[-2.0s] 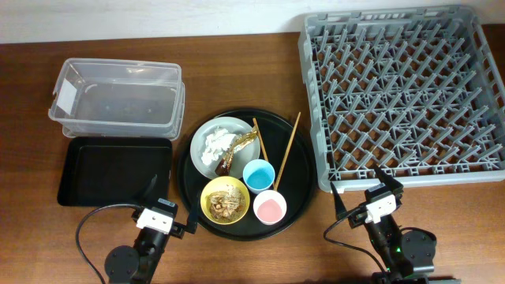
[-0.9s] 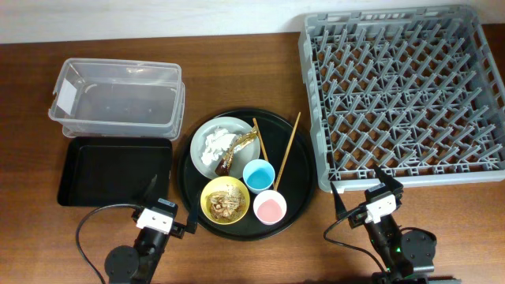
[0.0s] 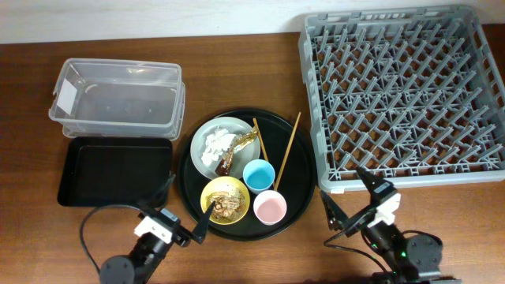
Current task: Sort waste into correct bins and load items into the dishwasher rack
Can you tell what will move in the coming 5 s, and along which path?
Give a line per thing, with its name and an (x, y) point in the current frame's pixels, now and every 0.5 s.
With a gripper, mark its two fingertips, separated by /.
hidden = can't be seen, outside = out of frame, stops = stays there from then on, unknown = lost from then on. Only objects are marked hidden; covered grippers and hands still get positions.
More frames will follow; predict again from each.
blue cup: (259, 175) (257, 175) (253, 166) (285, 136) (344, 125) (354, 140) stops
pink cup: (270, 207) (270, 207) (270, 207) (270, 207) (270, 207) (270, 207) (270, 207) (290, 193) (358, 144) (406, 127) (395, 132)
yellow bowl: (225, 200) (224, 201) (220, 204) (220, 204) (220, 204) (220, 204) (220, 204) (220, 204) (220, 204) (217, 200) (203, 184)
brown food scraps: (225, 204) (224, 205) (219, 208) (219, 208) (219, 208) (219, 208) (219, 208) (219, 208) (219, 208) (216, 205) (202, 190)
robot's left gripper: (173, 175)/(211, 200) (200, 156)/(228, 160) (237, 133)/(237, 133) (262, 131)/(262, 131) (226, 140)/(250, 142) (236, 155)/(263, 162) (244, 190)/(263, 199) (253, 138)/(253, 138) (254, 139)/(254, 139) (239, 144)/(263, 149) (236, 190)/(254, 196)
robot's right gripper: (323, 191)/(357, 168) (330, 147)/(364, 144) (333, 164)/(362, 156) (282, 161)/(289, 136) (384, 155)/(404, 163) (351, 144)/(373, 151) (367, 135)/(407, 146) (333, 152)/(364, 147) (267, 170)/(276, 151) (391, 131)/(407, 144) (374, 133)/(409, 134)

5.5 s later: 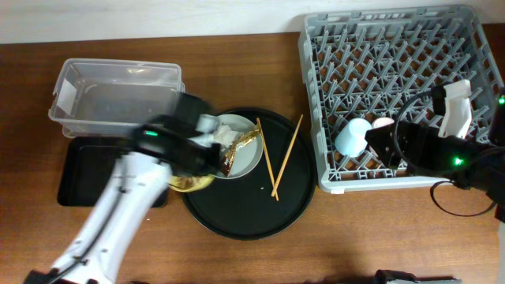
yellow bowl: (190, 169) (155, 142) (195, 177) (234, 209) stops
gold foil wrapper: (238, 148) (238, 148) (238, 148) hidden (151, 82) (137, 98) (137, 97) (137, 98) hidden (134, 99) (134, 99)
crumpled white napkin: (222, 141) (222, 141) (222, 141) hidden (224, 141) (223, 133) (210, 121) (171, 112) (159, 110) stops
brown food scraps: (189, 176) (151, 169) stops
robot's left gripper: (217, 164)/(217, 164) (148, 125)/(148, 125) (198, 163)/(198, 163) (237, 162)/(270, 171) (207, 103)/(207, 103) (209, 131)/(238, 138) (164, 71)/(164, 71) (222, 120)/(243, 125) (136, 76)/(162, 73) (101, 92)/(163, 92) (142, 175)/(185, 181)
robot's right gripper: (367, 135)/(400, 140) (367, 135)/(400, 140) (367, 136)/(400, 141) (368, 136)/(401, 142) (368, 136)/(401, 142) (367, 138)/(401, 145) (367, 140)/(400, 146) (366, 141)/(400, 148) (366, 142)/(404, 150) stops

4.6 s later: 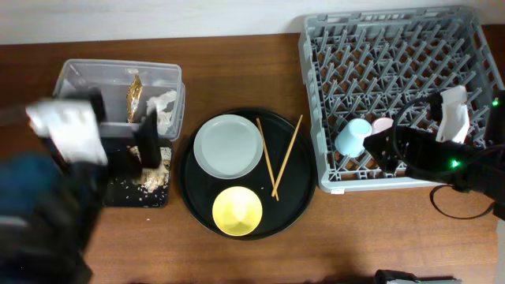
yellow bowl: (237, 211) (237, 211) (241, 212) (299, 166) (393, 87) (379, 99) (377, 99) hidden hidden hidden (376, 103)
grey plate: (228, 146) (228, 146) (228, 146) (228, 146) (228, 146) (226, 152) (283, 119) (391, 43) hidden hidden hidden
robot's left gripper: (90, 102)/(153, 105) (145, 177)/(186, 183) stops
robot's right gripper: (366, 142)/(404, 150) (366, 142)/(404, 150) (251, 208)/(276, 201) (378, 119)/(378, 119) (383, 87)/(405, 80) (242, 171)/(263, 173) (335, 95)/(336, 95) (409, 36)/(409, 36) (375, 64)/(375, 64) (331, 81)/(344, 80) (339, 73)/(358, 59)

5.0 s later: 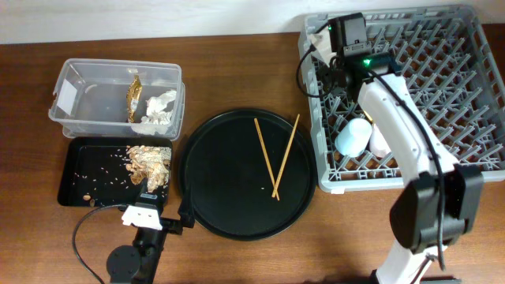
wooden chopstick: (286, 155) (286, 155) (286, 155) (314, 128) (329, 121) stops
wooden chopstick: (267, 159) (267, 159) (267, 159) (267, 159) (268, 160) (293, 148) (327, 122) stops
robot's right gripper: (334, 73)/(356, 55) (386, 52)/(393, 52) (276, 169)/(293, 170) (334, 96)/(334, 96) (253, 165)/(272, 160) (340, 91)/(341, 91) (279, 186)/(321, 151) (341, 189)/(384, 174) (325, 186)/(363, 169) stops

